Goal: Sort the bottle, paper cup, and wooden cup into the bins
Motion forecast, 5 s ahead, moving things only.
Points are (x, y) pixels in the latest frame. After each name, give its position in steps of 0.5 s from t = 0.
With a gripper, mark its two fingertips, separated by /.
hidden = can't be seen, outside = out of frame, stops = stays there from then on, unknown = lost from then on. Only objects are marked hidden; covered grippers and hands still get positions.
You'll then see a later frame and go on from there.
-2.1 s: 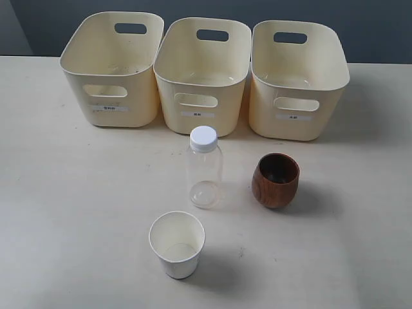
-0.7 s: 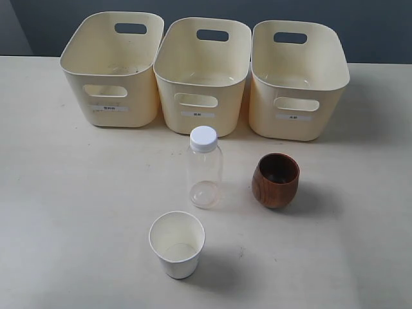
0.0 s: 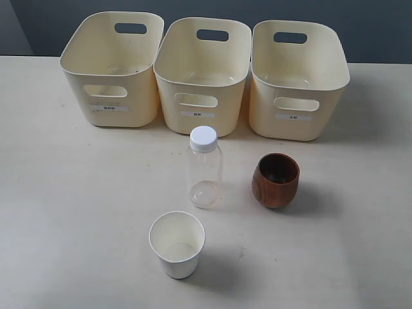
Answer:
brown wooden cup: (276, 181) (276, 181) (276, 181) (276, 181) (276, 181) (276, 181) (276, 180) (278, 179) (279, 178) (286, 86) (292, 17)
robot's right gripper: outside outside (365, 41)/(365, 41) (303, 138)/(303, 138) (280, 162)/(280, 162) (273, 170)/(273, 170) (265, 185)/(277, 152) (264, 202)/(276, 170) (270, 196)/(271, 192) (269, 130)/(271, 126) (286, 23)/(289, 19)

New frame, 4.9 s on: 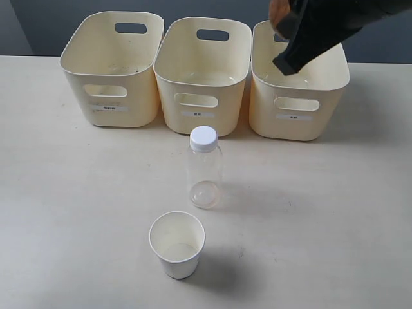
brown wooden cup: (292, 13) (291, 32) (291, 52) (291, 73) (292, 87) (291, 90) (289, 94) stops
robot's right gripper: (284, 26)/(287, 21) (289, 41)/(293, 38) (276, 59)/(279, 57) (278, 84)/(280, 82) (277, 92)/(279, 90) (277, 94)/(280, 91) (273, 97)/(284, 88) (282, 51)/(294, 41) (279, 20)/(293, 9) (199, 62)/(211, 48) (188, 102)/(201, 86)

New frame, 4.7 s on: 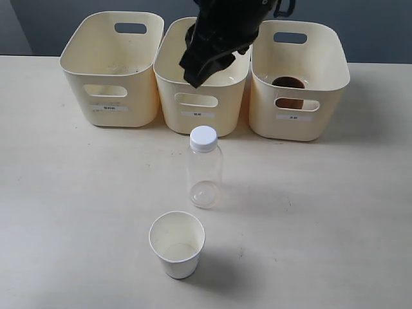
clear plastic bottle with white cap: (205, 168) (205, 168) (205, 168) (205, 168) (204, 160) (202, 148) (165, 100) (120, 42) (122, 60) (128, 79) (129, 82)
robot's right gripper: (188, 83)/(200, 68) (180, 112)/(206, 86) (186, 135)/(212, 107) (187, 146)/(213, 119) (192, 153)/(212, 131) (196, 151)/(208, 131) (139, 30)/(157, 2) (109, 23)/outside (127, 59)/(144, 41) (122, 59)/(138, 41) (128, 65)/(144, 48)

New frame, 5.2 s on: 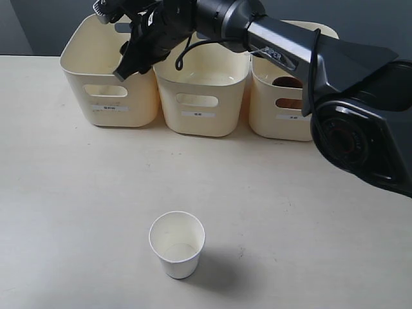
clear plastic bottle with white cap: (129, 82) (129, 82) (129, 82) (122, 84) hidden (121, 82) stops
white paper cup: (177, 244) (177, 244) (177, 244) (177, 244) (177, 244) (177, 244) (177, 244) (177, 244) (181, 240) (192, 149) (205, 36)
robot's right gripper: (127, 65)/(143, 48) (125, 69)/(142, 52) (122, 71)/(142, 52) (114, 35)/(137, 10) (77, 102)/(102, 66) (147, 214)/(163, 174) (179, 271)/(187, 228) (185, 288)/(191, 248) (184, 270)/(184, 266) (179, 172)/(180, 171) (206, 35)/(206, 34)

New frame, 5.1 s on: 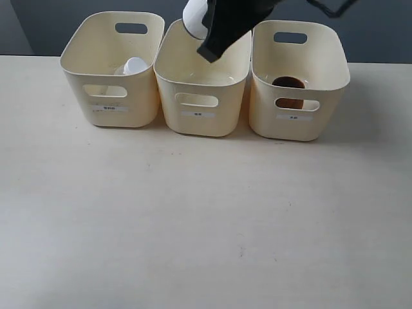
white paper cup: (208, 13) (221, 33) (218, 75) (216, 81) (211, 85) (207, 89) stops
robot's right gripper: (209, 23)/(209, 23) (209, 45)/(209, 45) (210, 80)/(211, 79) (210, 83)/(212, 79) (207, 87)/(215, 75) (210, 58)/(214, 52) (264, 43)/(264, 43) outside outside outside outside

